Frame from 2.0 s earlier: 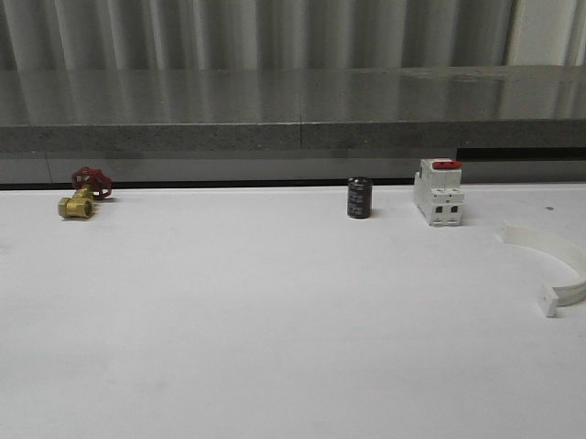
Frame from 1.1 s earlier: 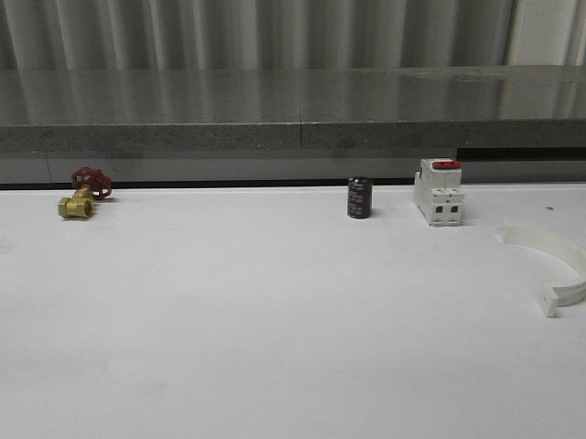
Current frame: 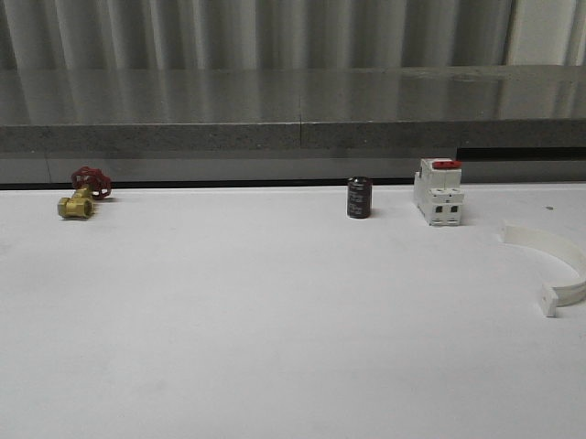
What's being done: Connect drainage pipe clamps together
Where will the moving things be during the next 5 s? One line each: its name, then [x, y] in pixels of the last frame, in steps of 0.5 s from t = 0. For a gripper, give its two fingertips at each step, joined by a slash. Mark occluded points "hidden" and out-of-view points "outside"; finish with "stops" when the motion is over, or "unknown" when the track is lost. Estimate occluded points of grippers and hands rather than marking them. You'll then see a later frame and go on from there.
white half-ring pipe clamp: hidden hidden hidden hidden hidden hidden [52, 205] [106, 218] [135, 245] [164, 272] [170, 277]
robot's left gripper: outside outside outside outside outside outside outside [114, 252]/[128, 249] [127, 279]/[145, 276] [121, 251]/[151, 246] [59, 135]/[59, 135]

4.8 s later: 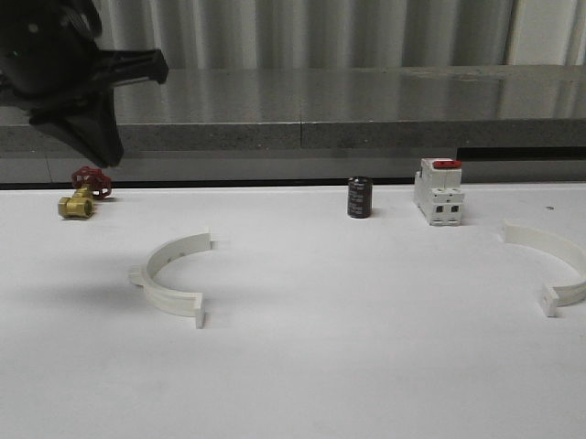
white half-ring pipe clamp: [551, 268] [551, 268] [551, 268] [551, 268] [551, 268] [551, 268] [551, 268] [550, 266] [509, 240] [382, 222] [306, 240]
robot's left gripper: [109, 169]/[111, 169] outside outside outside stops
robot's right gripper: outside outside outside outside outside outside outside outside [564, 244]/outside [398, 209]/[420, 210] [317, 248]/[339, 249]

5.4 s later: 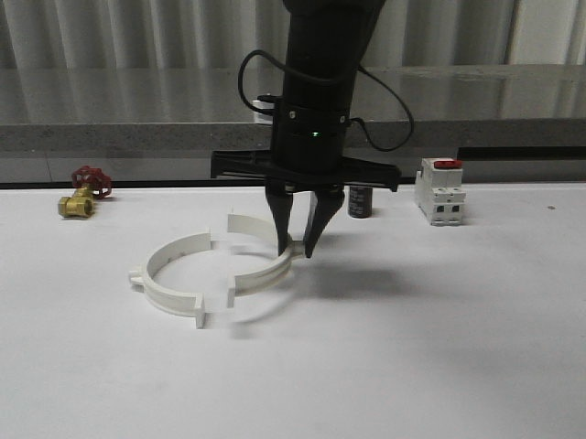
white half-ring pipe clamp: [265, 258] [249, 270] [246, 274] stops
robot's right gripper: [283, 253]/[304, 254] [271, 273]/[291, 274] [259, 265]/[288, 269] [243, 239]/[293, 240] [411, 194]/[411, 194] outside outside stops

